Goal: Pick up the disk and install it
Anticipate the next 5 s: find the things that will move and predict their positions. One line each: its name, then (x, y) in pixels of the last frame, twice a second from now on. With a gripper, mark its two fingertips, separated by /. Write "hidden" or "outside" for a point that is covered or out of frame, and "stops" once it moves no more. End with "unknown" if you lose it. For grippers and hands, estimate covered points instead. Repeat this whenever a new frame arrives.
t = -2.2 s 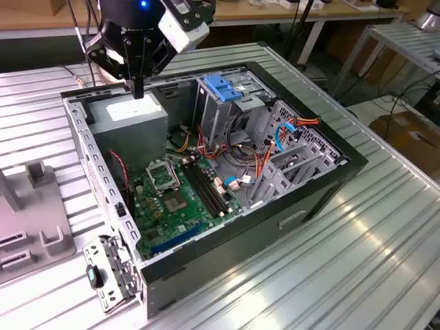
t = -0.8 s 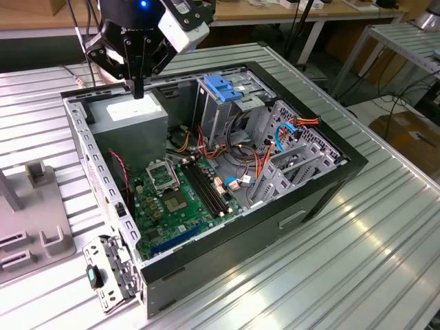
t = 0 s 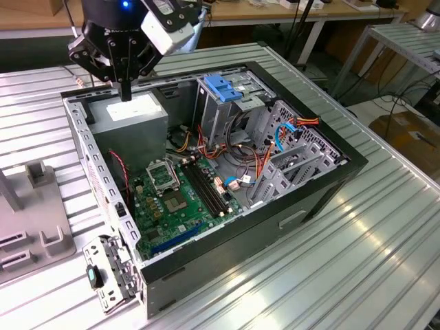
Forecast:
gripper: (128, 101)/(127, 101) (124, 101)/(124, 101) (124, 101)/(123, 101) (123, 101)/(123, 101) (121, 102)/(120, 102) (119, 102)/(118, 102) (117, 103)/(116, 103) stops

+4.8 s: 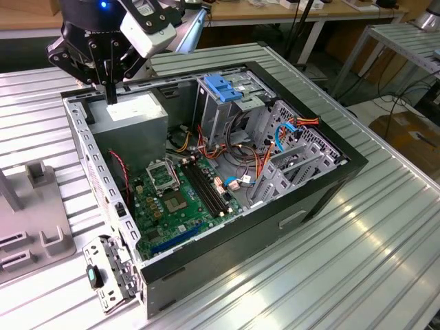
gripper: (114, 103)/(114, 103) (114, 103)/(113, 104) (110, 104)/(110, 104) (108, 105)/(108, 105) (106, 105)/(106, 105) (105, 105)/(105, 105) (105, 105)/(105, 105) (105, 105)/(105, 105) (102, 106)/(102, 106) (99, 107)/(98, 107) (96, 108)/(95, 108)

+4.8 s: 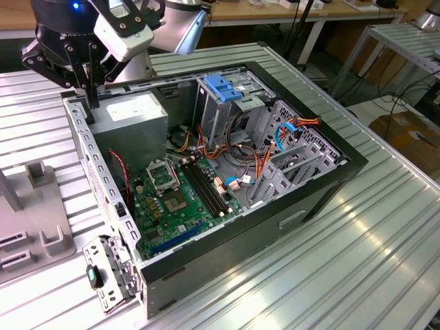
gripper: (97, 107)/(96, 107) (95, 108)/(94, 108) (93, 108)/(92, 108) (91, 109)/(91, 109) (91, 109)/(90, 109) (90, 109)/(90, 109) (88, 109)/(88, 109) (85, 110)/(85, 110) (82, 111)/(82, 111) (79, 111)/(79, 111) (77, 112)/(77, 112)

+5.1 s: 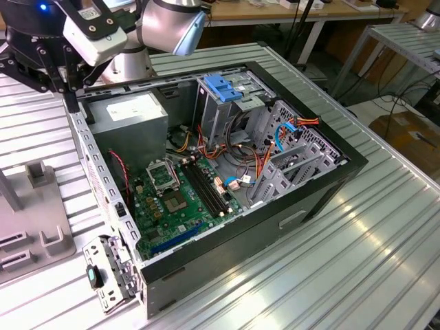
gripper: (77, 112)/(76, 112) (74, 113)/(74, 113) (71, 113)/(71, 113) (68, 114)/(67, 114) (63, 115)/(62, 115) (60, 116)/(59, 116) (57, 117)/(56, 117) (53, 117)/(53, 118) (48, 119)/(48, 119) (43, 120)/(42, 120) (39, 121)/(38, 121)

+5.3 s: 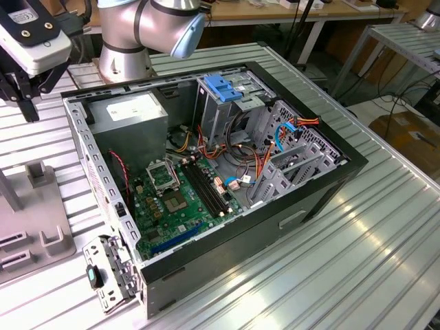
gripper: (36, 121)/(36, 121) (30, 123)/(30, 123) (25, 124)/(24, 124) (23, 124)/(22, 124) (22, 124)/(22, 124) (22, 125)/(21, 125) (17, 126)/(17, 126) (9, 127)/(9, 127) (0, 129)/outside outside outside

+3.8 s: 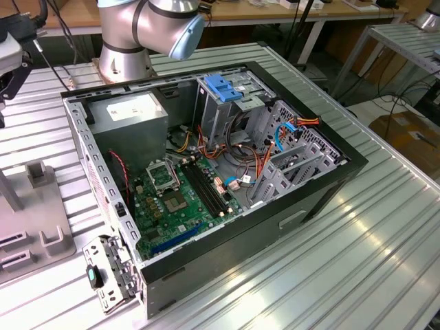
gripper: (3, 129)/(2, 129) outside outside outside outside outside outside outside stops

